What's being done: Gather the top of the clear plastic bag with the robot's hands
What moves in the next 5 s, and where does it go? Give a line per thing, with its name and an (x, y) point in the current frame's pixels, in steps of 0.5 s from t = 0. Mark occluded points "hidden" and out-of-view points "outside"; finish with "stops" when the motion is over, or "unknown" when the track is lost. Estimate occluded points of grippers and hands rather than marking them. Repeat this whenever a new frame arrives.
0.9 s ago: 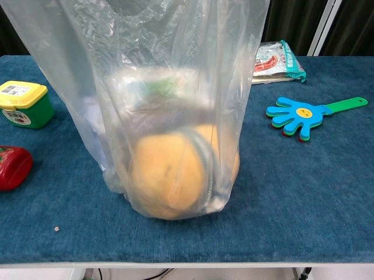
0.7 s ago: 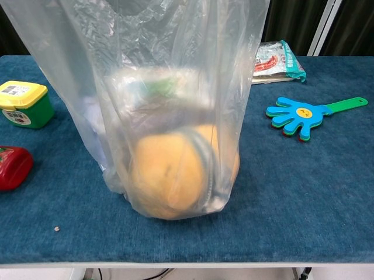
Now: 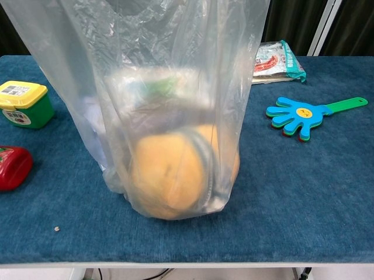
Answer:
clear plastic bag with items inside: (153, 96) (154, 96) (153, 96) (146, 98) (145, 99) (145, 98) (148, 95) (147, 93) (143, 92) (147, 94) (156, 98)

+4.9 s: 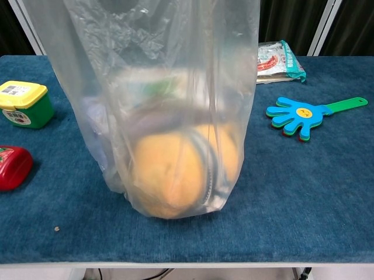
clear plastic bag with items inside: (157, 97) (152, 99) (148, 102) (142, 105) (141, 106) (142, 107) (142, 106) (139, 106) (135, 105) (136, 103) (143, 100)

